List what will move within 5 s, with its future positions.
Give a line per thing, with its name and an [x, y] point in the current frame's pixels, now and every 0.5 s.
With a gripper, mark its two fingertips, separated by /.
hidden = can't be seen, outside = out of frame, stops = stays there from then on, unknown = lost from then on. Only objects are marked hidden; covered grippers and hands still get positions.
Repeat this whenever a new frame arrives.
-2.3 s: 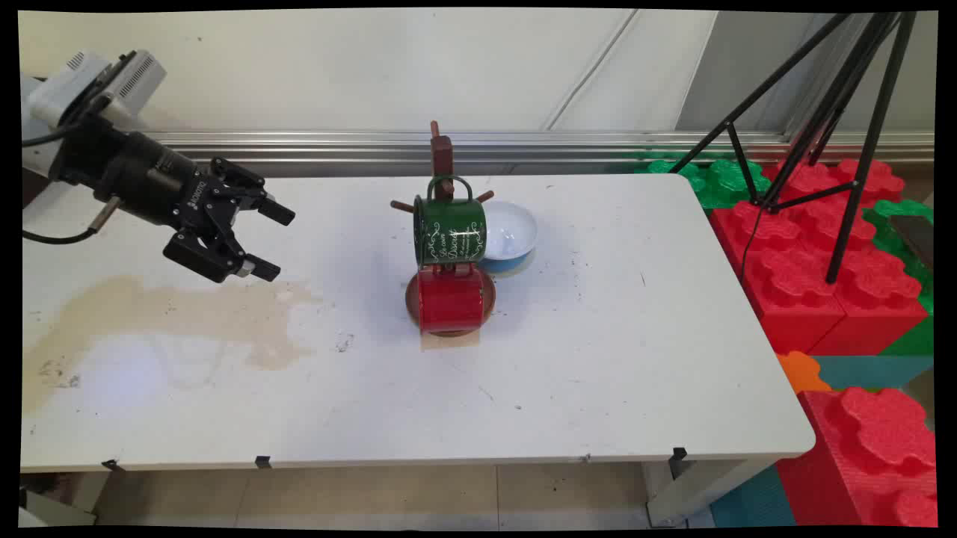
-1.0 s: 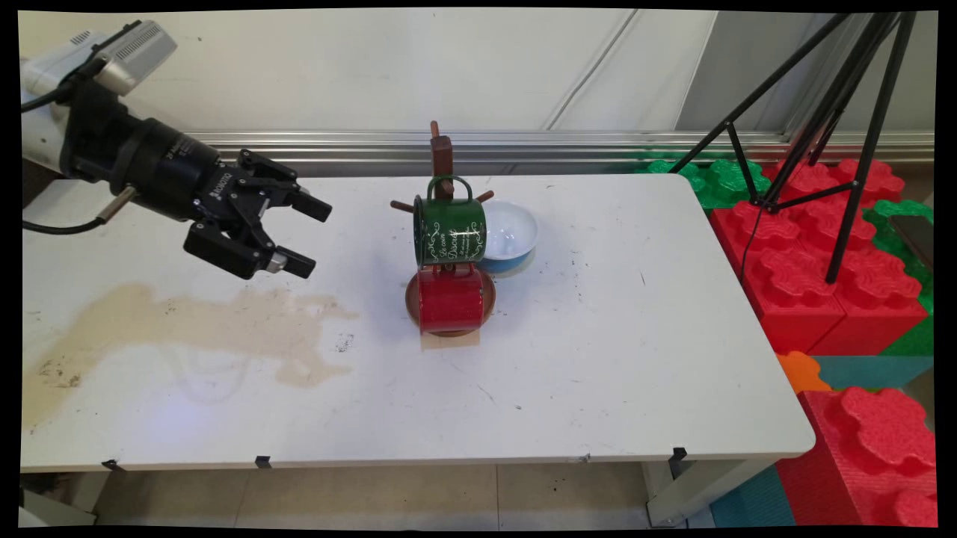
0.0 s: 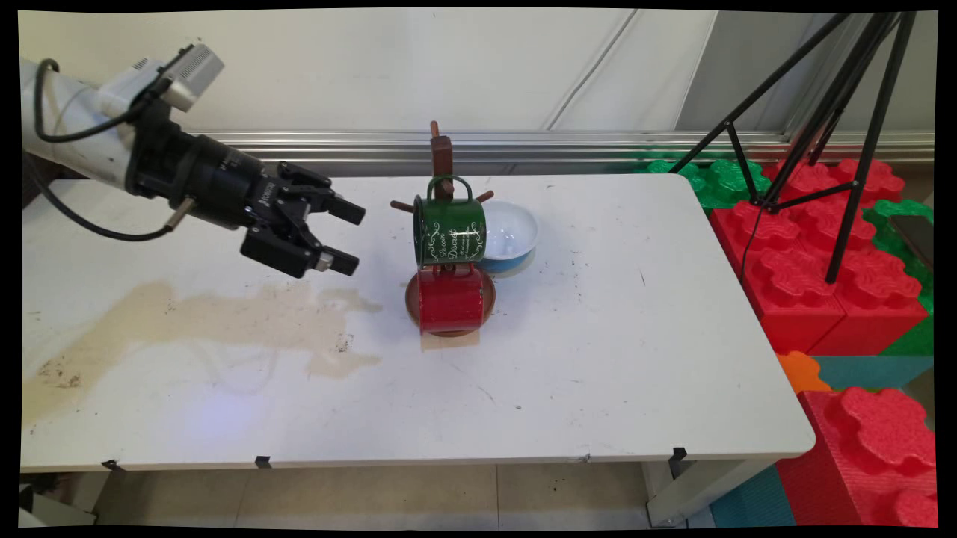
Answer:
black robot gripper: [362, 217]/[356, 266] [388, 221]/[386, 270] [412, 224]/[411, 271] [429, 225]/[429, 273] [438, 225]/[439, 274] [445, 225]/[447, 273] [451, 236]/[453, 256] [452, 239]/[454, 247] [448, 241]/[450, 248] [454, 239]/[456, 246] [459, 245]/[460, 254]

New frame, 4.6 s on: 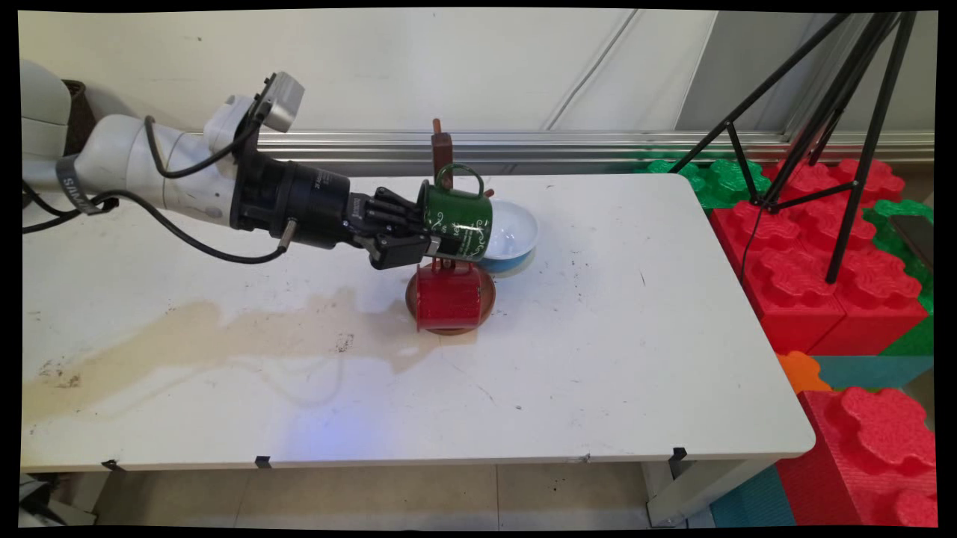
green mug: [455, 220] [460, 227] [443, 241] [401, 252] [360, 253] [322, 241] [299, 224] [288, 220] [281, 223] [282, 230] [284, 242]
black robot gripper: [456, 238]/[458, 245] [460, 247]/[460, 256] [441, 261]/[439, 270] [397, 274]/[393, 283] [354, 273]/[349, 282] [316, 262]/[311, 271] [293, 244]/[289, 253] [283, 240]/[279, 248] [278, 241]/[273, 249] [279, 246]/[275, 254] [283, 257]/[278, 265]

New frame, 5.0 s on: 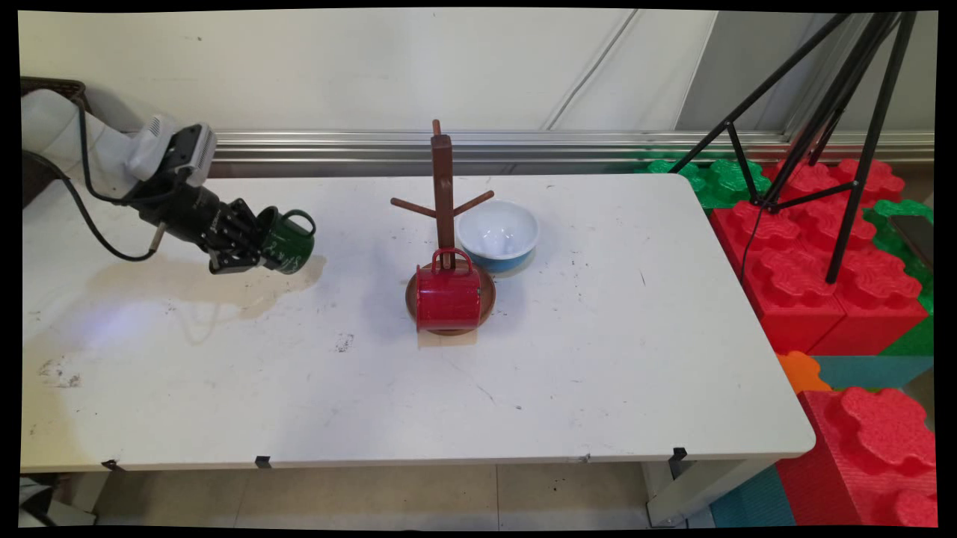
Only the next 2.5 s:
green mug: [284, 242] [288, 252] [289, 258] [290, 262] [293, 270] [296, 276]
black robot gripper: [283, 257]/[278, 265] [287, 267]/[282, 274] [287, 273]/[283, 281] [288, 277]/[284, 285] [288, 271]/[282, 293] [287, 266]/[280, 299]

